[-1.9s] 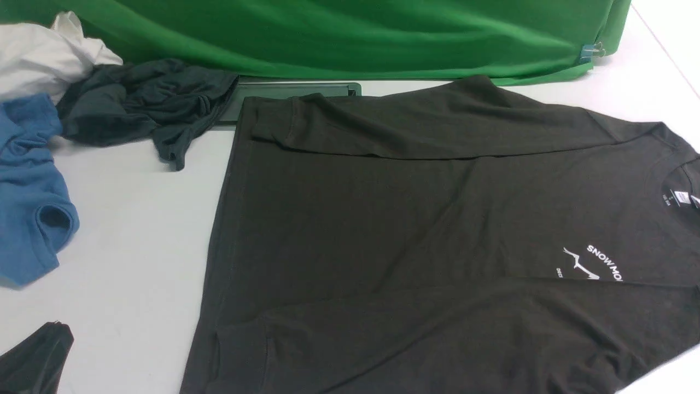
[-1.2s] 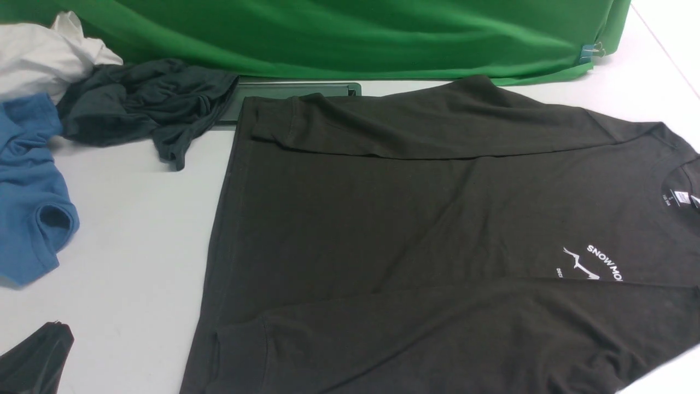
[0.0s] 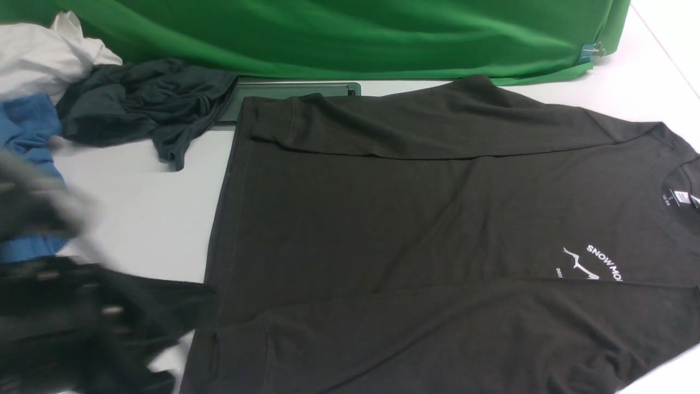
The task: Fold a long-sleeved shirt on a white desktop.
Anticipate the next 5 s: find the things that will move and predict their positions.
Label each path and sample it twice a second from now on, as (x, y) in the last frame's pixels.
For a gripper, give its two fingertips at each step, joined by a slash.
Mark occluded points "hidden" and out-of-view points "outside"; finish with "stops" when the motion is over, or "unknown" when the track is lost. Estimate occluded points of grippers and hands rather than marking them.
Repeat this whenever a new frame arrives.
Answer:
robot's left gripper: (195, 299)/(197, 301) (266, 339)/(268, 341) (247, 335)/(249, 337) (231, 298)/(233, 299) (226, 327)/(229, 330) (222, 328)/(239, 354) (224, 319)/(237, 340) (229, 320)/(239, 334) (235, 323)/(236, 325) (242, 277)/(244, 278) (232, 281)/(234, 283)
robot's right gripper: outside outside outside outside outside outside outside outside outside outside (557, 298)/(582, 267)

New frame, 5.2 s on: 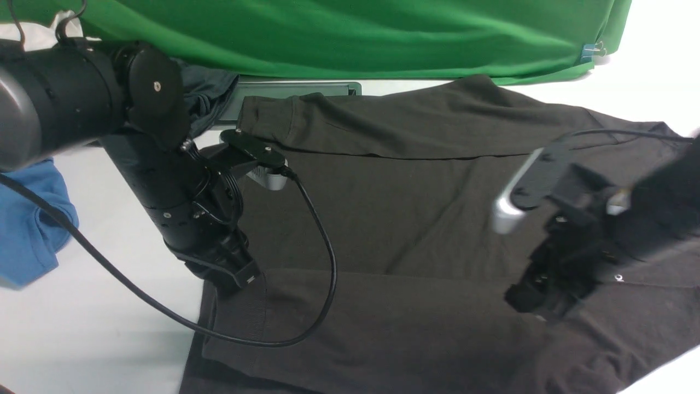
robot's left gripper: (231, 283)/(233, 285) (231, 279)/(233, 280) (232, 272)/(234, 273) (230, 258)/(232, 259) (231, 255)/(233, 257) (228, 242)/(230, 244) (227, 196)/(229, 198) (228, 185)/(231, 187) (219, 163)/(246, 181) (262, 259)/(263, 260) (239, 257)/(241, 259)
robot's right gripper: (517, 301)/(538, 267) (483, 297)/(493, 263) (479, 288)/(487, 257) (478, 297)/(485, 268) (479, 294)/(481, 284) (487, 266)/(488, 264) (483, 229)/(484, 228) (479, 222)/(485, 215) (534, 269)/(561, 242) (516, 356)/(538, 321) outside/(559, 361)

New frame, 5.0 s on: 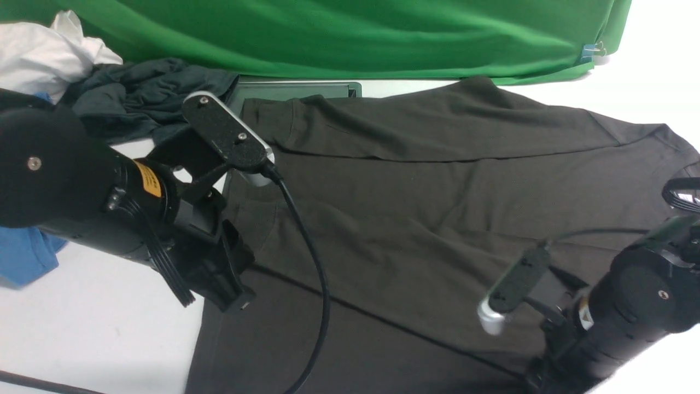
robot's left gripper: (239, 257)/(241, 259) (238, 205)/(239, 206) (275, 127)/(279, 142) (279, 134)/(278, 159) (281, 128)/(280, 141) (280, 125)/(279, 126) (286, 130)/(286, 136) (291, 126)/(289, 151) (291, 118)/(290, 133) (291, 128)/(290, 137) (284, 127)/(285, 129)
robot's right gripper: outside/(559, 361) (557, 375)/(583, 339) (594, 251)/(627, 201) (598, 257)/(630, 207) (597, 257)/(630, 207) (596, 255)/(629, 207) (591, 241)/(627, 195) (593, 248)/(629, 203) (593, 250)/(630, 206) stops

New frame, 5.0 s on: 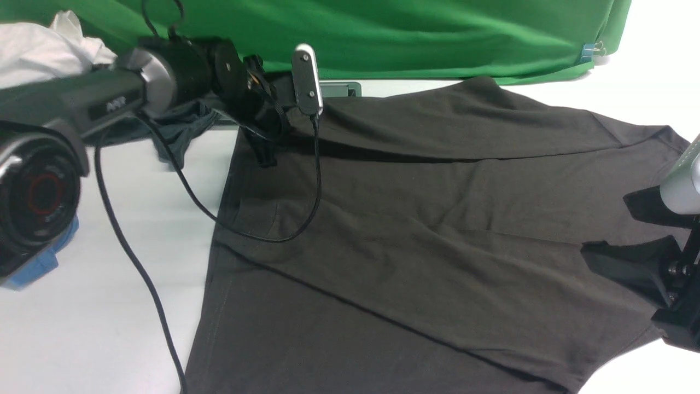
robot's left gripper: (285, 127)/(285, 129) (276, 149)/(276, 151) (275, 174)/(276, 176) (273, 190)/(275, 195) (286, 158)/(299, 175) (250, 183)/(251, 184) (185, 196)/(186, 197) stops
robot's right gripper: (594, 254)/(631, 210) (601, 255)/(628, 222) (604, 264)/(630, 230) (602, 249)/(632, 211) (551, 214)/(586, 173) (520, 184)/(531, 159) (493, 178)/(497, 155) (487, 185)/(490, 162) (482, 171)/(485, 157) (485, 161)/(486, 160) (500, 151)/(501, 150)

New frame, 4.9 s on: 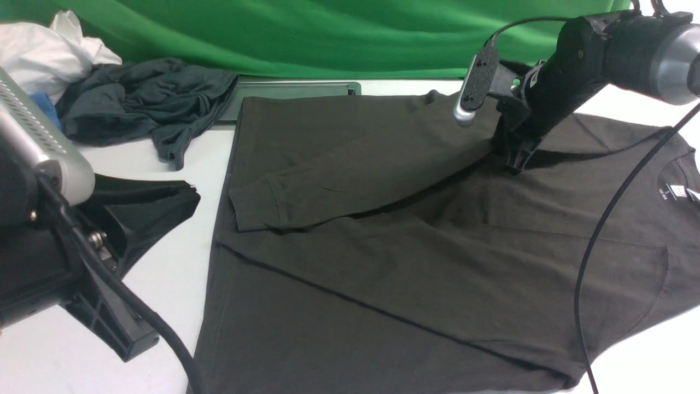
dark gray long-sleeved shirt: (437, 243) (437, 243) (437, 243) (437, 243) (437, 243) (432, 250) (425, 258) (422, 262) (422, 264) (435, 265) (433, 244)
robot's left gripper: (183, 197)/(184, 198) (187, 214)/(189, 216) (238, 361)/(238, 363) (214, 374)/outside (206, 373)/outside (214, 375)/(210, 392) outside (167, 393)/outside (166, 391)/outside outside (159, 302)/(162, 306)
robot's right gripper: (498, 145)/(499, 144) (506, 173)/(518, 147) (556, 179)/(570, 168) (583, 294)/(596, 271) (579, 286)/(593, 263) (577, 285)/(591, 262) (593, 317)/(607, 295) outside/(626, 336) (626, 372)/(616, 322) (623, 354)/(622, 349) (628, 280)/(628, 275)

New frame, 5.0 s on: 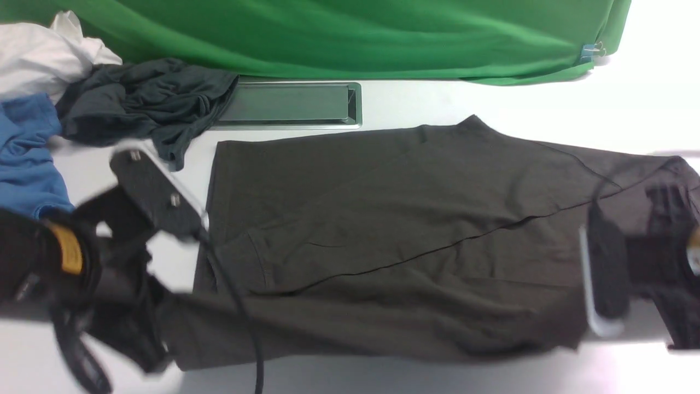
dark gray long-sleeved shirt: (433, 244) (427, 217) (424, 188) (426, 176) (429, 176) (429, 176) (433, 162) (426, 163) (425, 163) (425, 163) (413, 171)
robot's left gripper: (159, 302)/(162, 306) (180, 200)/(183, 202) (180, 145)/(183, 146) (209, 123)/(213, 125) (200, 99)/(227, 111) (313, 199)/(314, 200) (315, 206)/(316, 207) (307, 206)/(308, 207) (275, 209)/(276, 209) (272, 221)/(273, 222) (244, 223)/(245, 224)
robot's right gripper: (628, 280)/(628, 275) (572, 162)/(573, 159) (556, 119)/(558, 116) (539, 127)/(548, 117) (534, 100)/(546, 94) (482, 154)/(483, 153) (466, 113)/(467, 113) (528, 44)/(538, 41) (667, 97)/outside (615, 135)/(648, 138) (619, 161)/(631, 163)

